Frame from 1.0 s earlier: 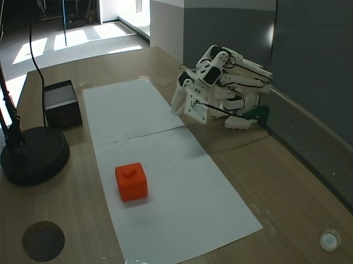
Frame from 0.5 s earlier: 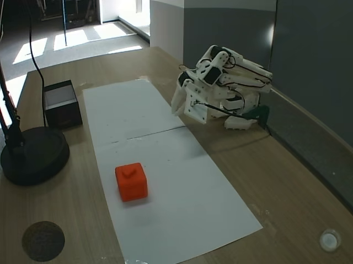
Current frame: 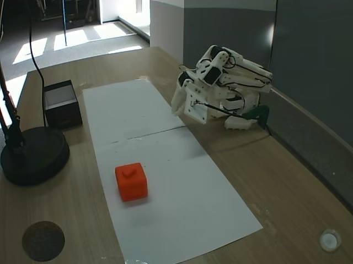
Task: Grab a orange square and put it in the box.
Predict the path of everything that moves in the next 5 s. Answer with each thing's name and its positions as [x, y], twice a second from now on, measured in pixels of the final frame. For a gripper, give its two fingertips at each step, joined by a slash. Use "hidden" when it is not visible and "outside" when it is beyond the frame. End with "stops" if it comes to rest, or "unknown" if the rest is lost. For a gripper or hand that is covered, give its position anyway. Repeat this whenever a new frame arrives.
orange cube: [131, 182] [131, 182] [131, 182] [131, 182] [131, 182] [132, 182] [118, 152] [77, 78] [66, 66] [62, 81] [58, 94]
white robot gripper: [173, 113]/[176, 115] [158, 108]/[167, 113] [146, 115]/[163, 118] [130, 131]/[154, 127] [120, 168]/[153, 155] [111, 185]/[143, 171] [105, 151]/[125, 144] [72, 68]/[86, 74] [64, 55]/[75, 64] [59, 70]/[70, 79] [58, 74]/[72, 82]

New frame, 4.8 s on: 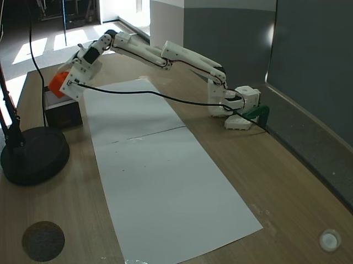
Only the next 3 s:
orange cube: [60, 84] [55, 108] stops
white robot gripper: [56, 72]/[70, 82] [60, 77]/[75, 81] [87, 23]/[90, 28] [137, 29]/[140, 34] [179, 38]/[180, 43] [159, 69]/[160, 76] [176, 119]/[180, 122]

